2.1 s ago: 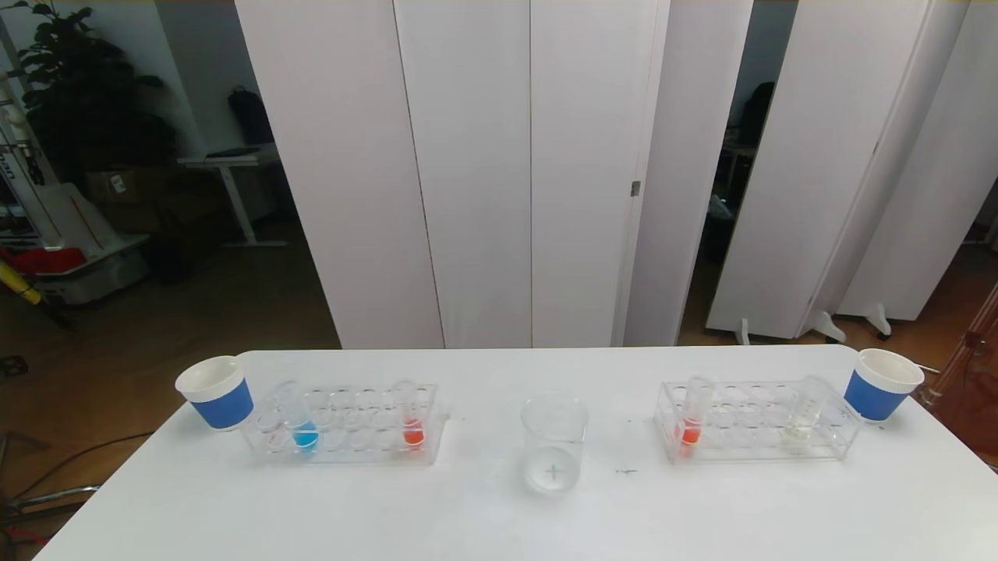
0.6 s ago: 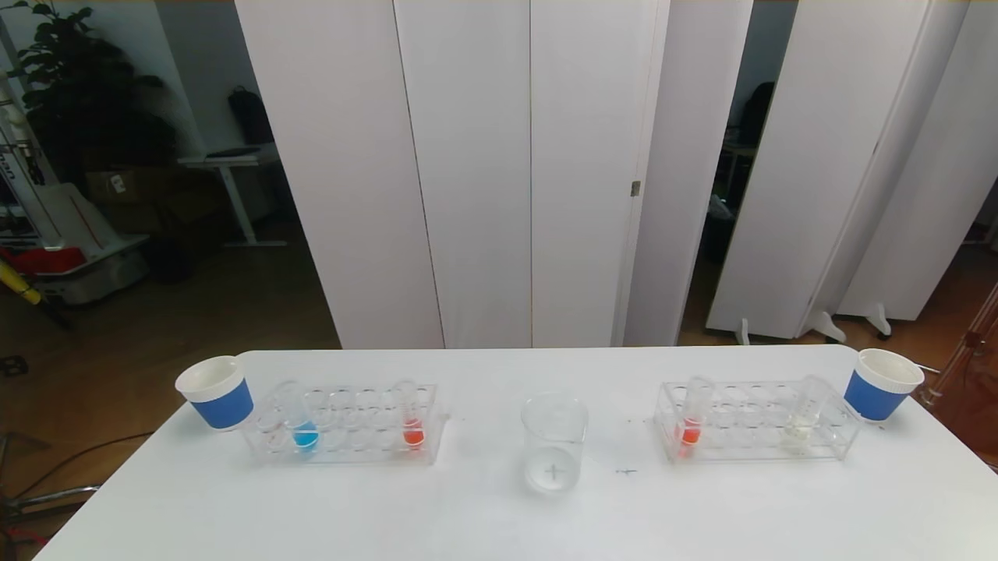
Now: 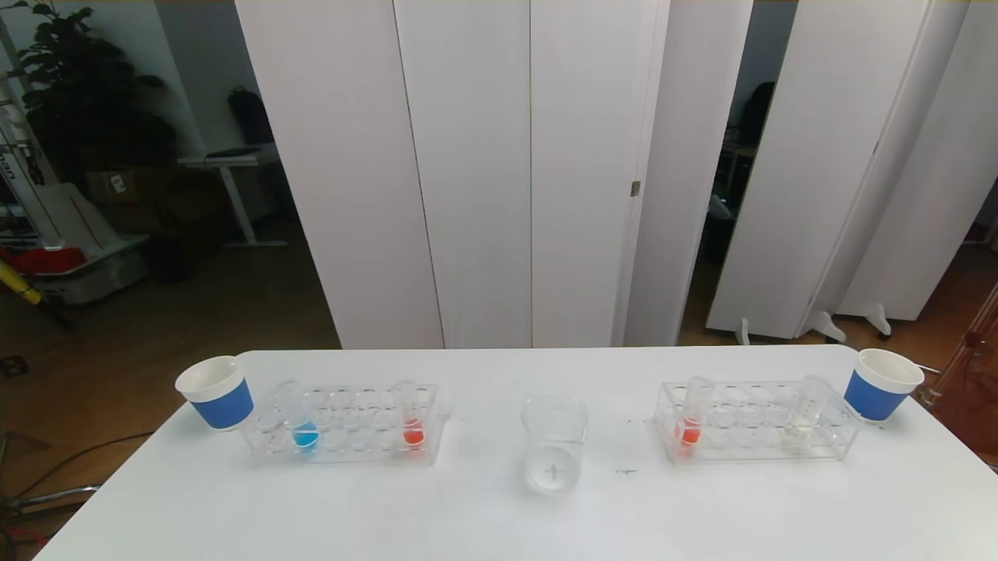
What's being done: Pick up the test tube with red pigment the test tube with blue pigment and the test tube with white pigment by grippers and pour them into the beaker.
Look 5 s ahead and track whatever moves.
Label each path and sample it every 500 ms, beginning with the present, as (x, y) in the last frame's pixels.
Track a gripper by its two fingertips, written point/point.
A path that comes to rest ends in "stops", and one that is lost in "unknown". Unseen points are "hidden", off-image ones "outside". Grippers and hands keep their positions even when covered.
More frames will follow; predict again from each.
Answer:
right gripper: outside outside outside outside outside outside outside (978, 324)/(996, 321) (882, 367)/(966, 361) (804, 411)/(896, 402) (741, 428)/(834, 419)

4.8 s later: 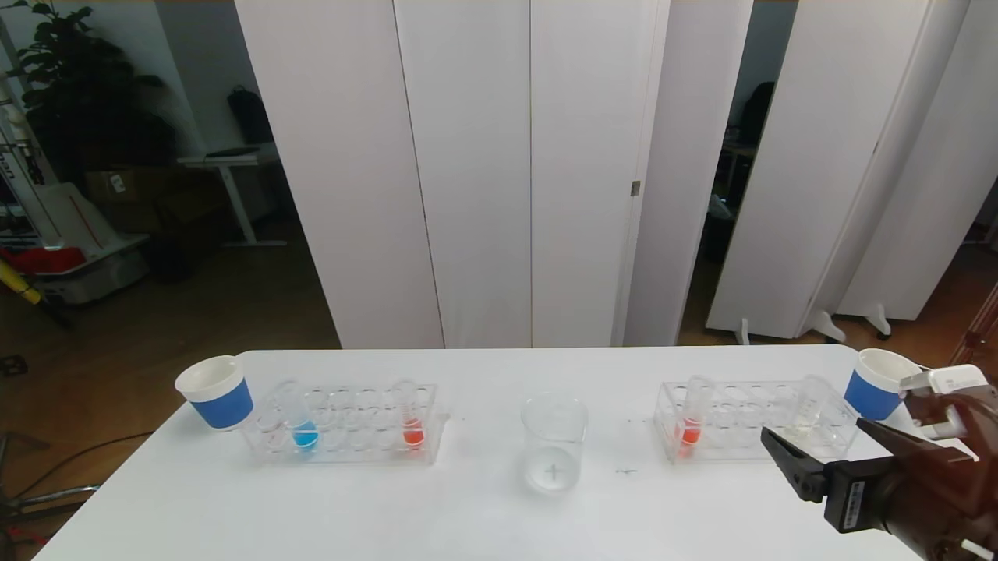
test tube with red pigment: (694, 416) (694, 416) (694, 416) (694, 416) (694, 416) (693, 416) (692, 416) (694, 405) (705, 378) (715, 350) (716, 288)
right gripper: (764, 430)/(859, 421) (709, 424)/(798, 415) (678, 411)/(764, 405) (660, 397)/(742, 393) (656, 390)/(733, 386) (664, 387)/(719, 385) (677, 386)/(707, 384) (678, 376)/(708, 375) (688, 351)/(719, 349) (697, 325)/(729, 323) (696, 263)/(728, 260)

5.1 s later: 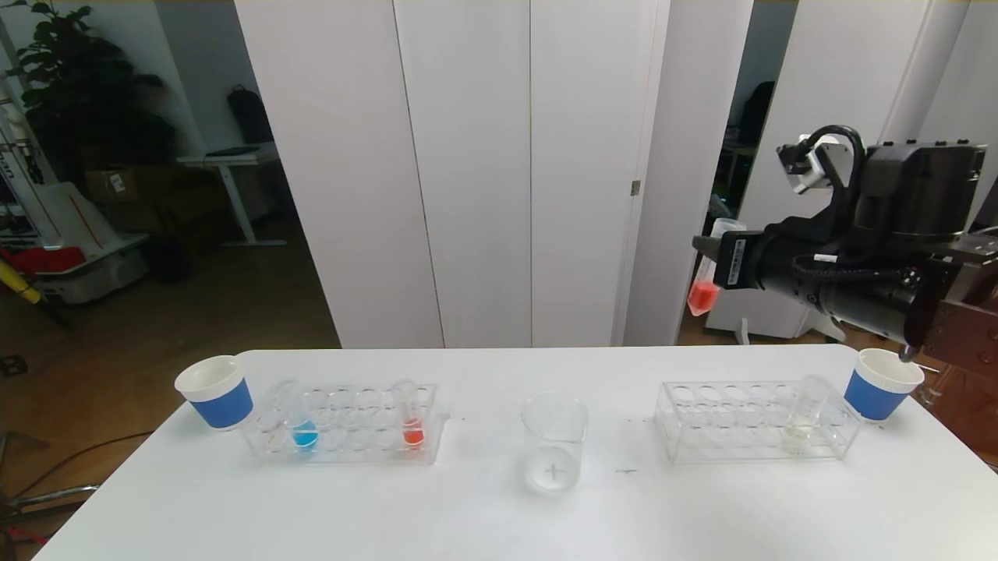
test tube with red pigment: (714, 266) (681, 256) (638, 268) (616, 285) (610, 302) (609, 307) (607, 308) (597, 311) (593, 321) stops
right gripper: (694, 242)/(727, 238) (656, 236)/(683, 233) (613, 250)/(635, 240) (589, 273)/(610, 256) (581, 298)/(600, 273) (578, 310)/(594, 280) (577, 316)/(589, 283) (568, 320)/(577, 287) (567, 328)/(573, 296) (566, 333)/(569, 303) (564, 336)/(566, 307)

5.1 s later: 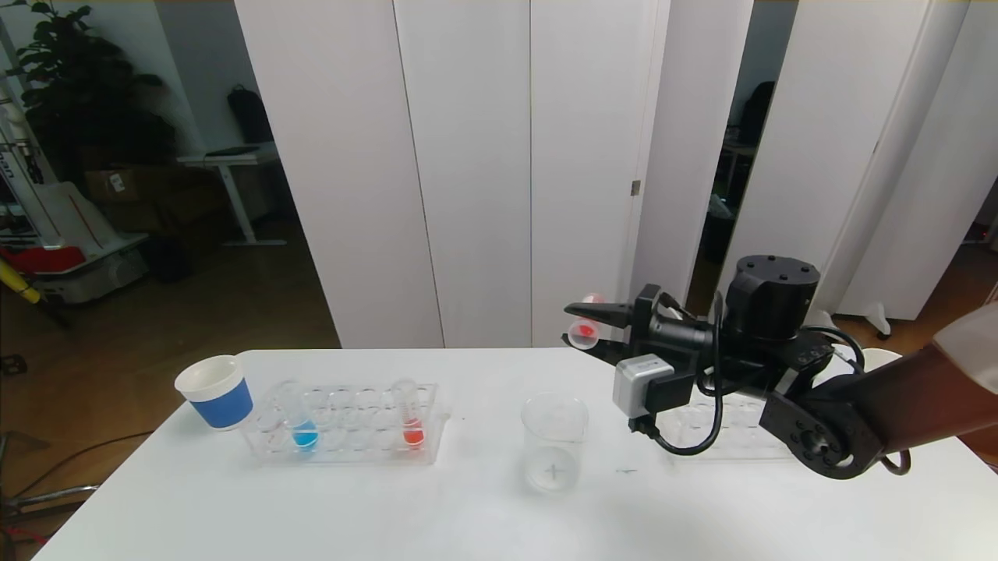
test tube with red pigment: (588, 321) (586, 321) (587, 319) (588, 316) (581, 309) (575, 302) (574, 297) (571, 291) (576, 285) (602, 267) (625, 271)
right gripper: (563, 337)/(564, 309) (563, 338)/(563, 311) (564, 336)/(564, 311) (564, 333)/(564, 310) (559, 326)/(558, 303) (554, 319)/(552, 297) (553, 315)/(549, 293) (549, 309)/(546, 287) (553, 298)/(551, 273) (578, 281)/(582, 252) (600, 270)/(620, 249)

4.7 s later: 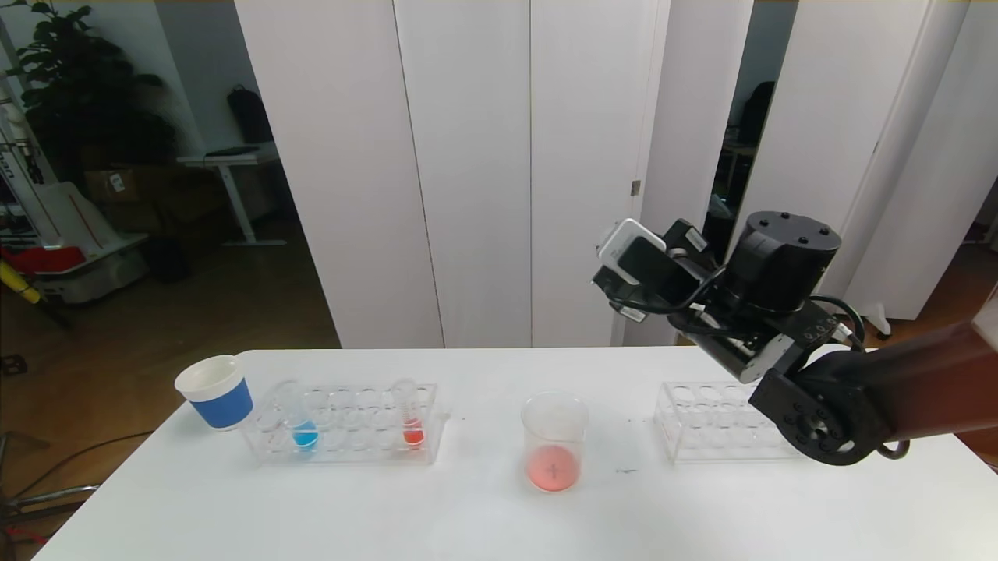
test tube with red pigment: (618, 262) (632, 279) (681, 284) (732, 288) (850, 252) (962, 244) (972, 267) (946, 305) (918, 337) (904, 353) (897, 363)
right gripper: (593, 277)/(602, 249) (607, 264)/(636, 248) (658, 263)/(689, 253) (711, 262)/(744, 259) (831, 224)/(865, 224) (952, 213)/(977, 214) (963, 240)/(994, 242) (933, 281)/(964, 282) (908, 313)/(937, 313) (893, 328)/(923, 328) (886, 338)/(915, 338)

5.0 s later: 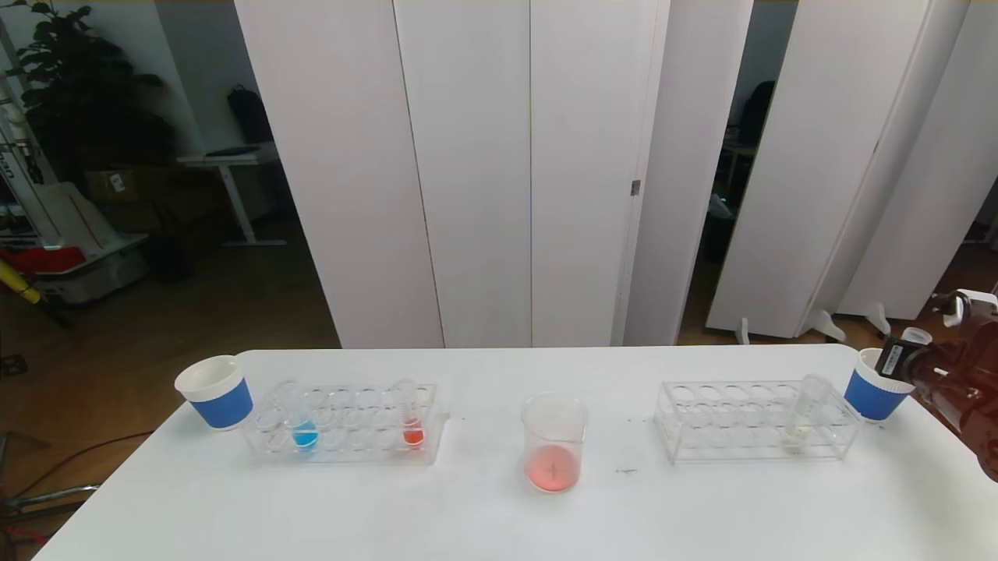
right gripper: (886, 338)/(915, 338) (870, 340)/(929, 340) (870, 320)/(947, 320) (906, 262)/(982, 261) outside outside outside outside outside outside outside

